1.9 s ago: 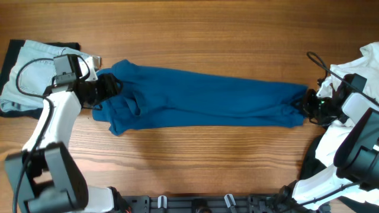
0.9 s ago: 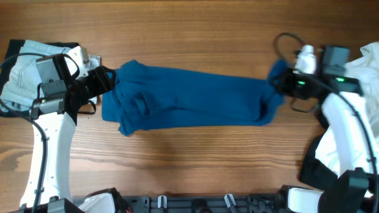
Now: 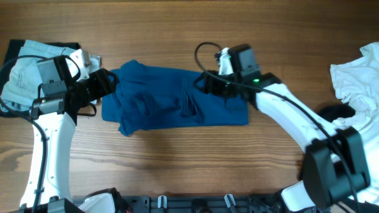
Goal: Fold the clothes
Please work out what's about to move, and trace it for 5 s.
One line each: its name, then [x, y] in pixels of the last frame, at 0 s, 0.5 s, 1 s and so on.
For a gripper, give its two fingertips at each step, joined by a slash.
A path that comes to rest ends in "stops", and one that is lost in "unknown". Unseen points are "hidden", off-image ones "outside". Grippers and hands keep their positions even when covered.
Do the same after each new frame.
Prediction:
blue polo shirt: [174, 98] [174, 98] [174, 98] [182, 98] [171, 97] [183, 97] [189, 103] stops
robot's left gripper: [100, 83]/[116, 76] [106, 98]/[124, 90] [111, 103]/[129, 95] [131, 97]/[144, 95] [129, 104]/[130, 104] [160, 80]/[161, 80] [195, 98]/[205, 100] [162, 88]/[178, 89] [193, 102]/[193, 102] [212, 118]/[213, 118] [164, 91]/[176, 90]
robot's right gripper: [194, 84]/[207, 87] [220, 89]/[231, 92] [223, 93]/[235, 95] [223, 92]/[235, 94] [224, 92]/[236, 94] [234, 92]/[247, 94] [237, 92]/[252, 94] [237, 92]/[252, 94] [237, 92]/[252, 94] [240, 87]/[256, 90] [214, 95]/[229, 94]

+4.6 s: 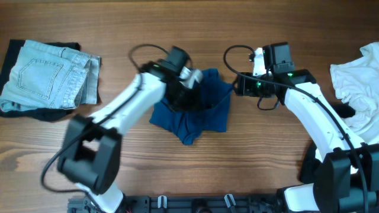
blue polo shirt: [192, 106] [191, 104] [203, 102] [203, 102] [205, 102] [205, 102] [205, 102] [204, 102] [205, 103] [167, 82] [78, 46]
robot's left gripper: [201, 110]/[204, 110] [163, 94]/[175, 93] [162, 106]/[173, 105] [167, 103]/[179, 103] [179, 107]/[179, 107] [174, 106]/[180, 107] [153, 104]/[178, 102] [167, 102]/[186, 95] [196, 104]/[201, 102] [165, 78]/[167, 77] [72, 41]/[73, 39]
robot's right gripper: [233, 86]/[249, 87] [219, 100]/[222, 100] [240, 89]/[257, 90] [227, 116]/[238, 117] [241, 113]/[241, 113] [245, 105]/[260, 107] [240, 90]/[240, 90] [228, 106]/[228, 106] [226, 106]/[226, 106] [231, 98]/[231, 98] [234, 93]/[234, 93]

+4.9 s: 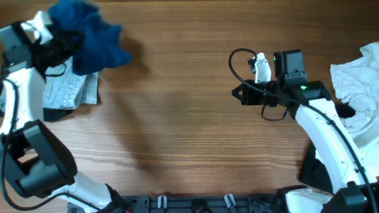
blue polo shirt: [88, 38] [50, 68] [48, 72] [50, 72] [51, 72] [49, 73] stops
robot's left gripper: [81, 36]/[83, 34] [26, 88]/[36, 66] outside [36, 85]/[36, 85] [46, 78]/[60, 65] [108, 81]/[144, 85] [111, 84]/[148, 87] stops
robot's right gripper: [233, 93]/[234, 93] [234, 94]/[234, 94] [234, 94]/[234, 94] [234, 93]/[234, 93] [238, 77]/[238, 77] [268, 78]/[288, 74] [261, 75]/[291, 77] [256, 62]/[285, 71] [259, 77]/[297, 62] [254, 117]/[285, 108] [254, 115]/[285, 107]

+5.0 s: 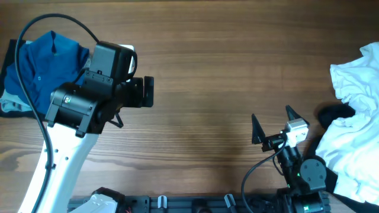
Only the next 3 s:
robot's left gripper: [111, 84]/[148, 87] [111, 84]/[148, 87] [103, 81]/[141, 83] [67, 89]/[106, 83] [86, 109]/[118, 107] [96, 115]/[125, 111] [96, 115]/[125, 111]

